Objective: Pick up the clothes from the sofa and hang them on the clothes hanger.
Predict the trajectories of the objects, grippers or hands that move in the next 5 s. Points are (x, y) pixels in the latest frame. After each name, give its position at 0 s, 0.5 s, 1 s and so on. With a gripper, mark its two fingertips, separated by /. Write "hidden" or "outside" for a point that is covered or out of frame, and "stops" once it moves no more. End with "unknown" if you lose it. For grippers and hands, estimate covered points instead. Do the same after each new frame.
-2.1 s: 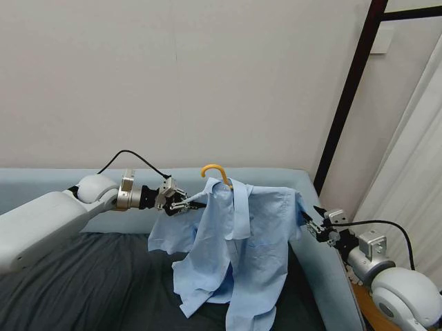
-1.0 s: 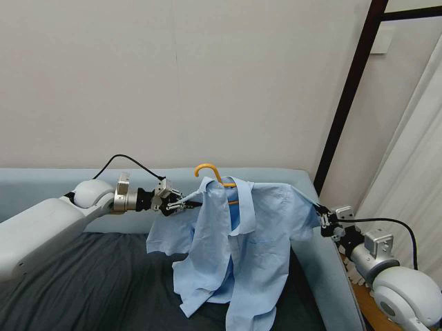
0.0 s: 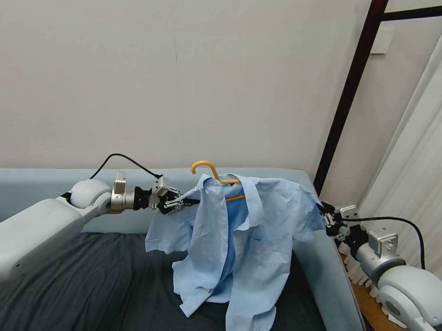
light blue shirt: (236, 242) (217, 241) (229, 252) (239, 261) (243, 266) (247, 267) (250, 269) (249, 268) (260, 270) (256, 254) (254, 248)
orange clothes hanger: (222, 188) (198, 187) (221, 202) (244, 220) (250, 229) (254, 229) (257, 231) (256, 230) (257, 232) (256, 201) (256, 190)
robot's left gripper: (198, 200)/(198, 200) (174, 200)/(174, 200) (193, 210)/(193, 211) (215, 222)/(215, 223) (221, 230)/(221, 231) (226, 232)/(226, 232) (228, 233)/(228, 234) (224, 226)/(223, 230) (213, 201)/(214, 220) (200, 186)/(205, 212) (201, 182)/(216, 205)
robot's right gripper: (323, 204)/(319, 205) (316, 194)/(298, 204) (306, 187)/(286, 210) (305, 212)/(291, 241) (313, 223)/(303, 254) (306, 232)/(300, 251) (301, 241)/(300, 244) (299, 242)/(298, 245) (300, 242)/(299, 244) (296, 221)/(294, 223) (294, 212)/(293, 214)

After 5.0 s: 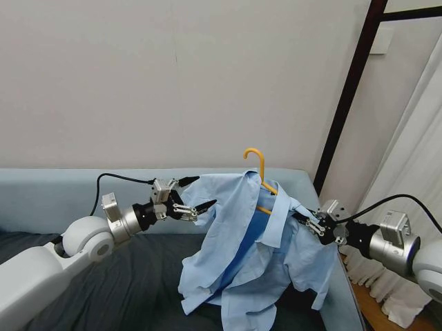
light blue shirt: (254, 248) (253, 243) (243, 242) (238, 245) (240, 245) (240, 244) (239, 243) (239, 241) (245, 233) (257, 224) (282, 214)
orange clothes hanger: (256, 190) (255, 184) (248, 185) (241, 189) (244, 189) (246, 187) (247, 186) (248, 184) (252, 172) (263, 157) (287, 142)
robot's left gripper: (201, 182)/(216, 205) (165, 174)/(180, 189) (146, 171)/(159, 188) (163, 179)/(170, 198) (173, 187)/(177, 198) (177, 194)/(177, 194) (167, 190)/(167, 190) (154, 189)/(154, 189) (148, 187)/(150, 193) (141, 168)/(154, 183) (136, 181)/(160, 192)
robot's right gripper: (294, 212)/(293, 214) (295, 208)/(293, 210) (287, 207)/(286, 209) (281, 213)/(280, 214) (283, 212)/(281, 214) (285, 211)/(283, 213) (285, 210)/(283, 212) (289, 204)/(288, 206) (292, 200)/(290, 202) (300, 183)/(298, 185) (324, 170)/(321, 172)

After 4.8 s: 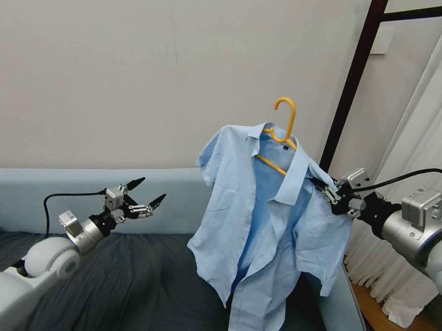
light blue shirt: (269, 218) (303, 208) (320, 199) (323, 194) (347, 176) (360, 167) (363, 164) (363, 167) (371, 154) (378, 144) (378, 139)
orange clothes hanger: (276, 148) (305, 134) (327, 123) (334, 119) (375, 93) (388, 90) (405, 89) (405, 85) (409, 64) (417, 49) (418, 44)
robot's left gripper: (144, 179)/(163, 194) (134, 210)/(161, 218) (135, 257)/(165, 263) (129, 266)/(161, 269) stops
robot's right gripper: (315, 177)/(313, 178) (343, 164)/(340, 165) (363, 154)/(360, 155) (370, 151)/(366, 152) (414, 125)/(410, 126) (423, 119)/(419, 120) (431, 121)/(427, 121) (435, 112)/(432, 113) outside/(440, 85) outside outside/(438, 71)

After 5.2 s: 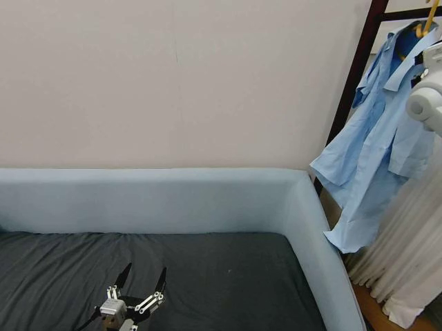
orange clothes hanger: (415, 43) (412, 44) (408, 46) (405, 48) (406, 46) (411, 41) (412, 45) (408, 49) (406, 51) stops
robot's right gripper: (439, 65)/(436, 66) (433, 73)/(429, 74) (432, 66)/(428, 67) (425, 67)/(422, 68) (421, 70)/(419, 70) (416, 74)/(414, 74) (413, 77)/(412, 78) (408, 78)/(398, 79) (417, 64)/(381, 69) (388, 52)/(344, 59) (342, 112)/(307, 116)

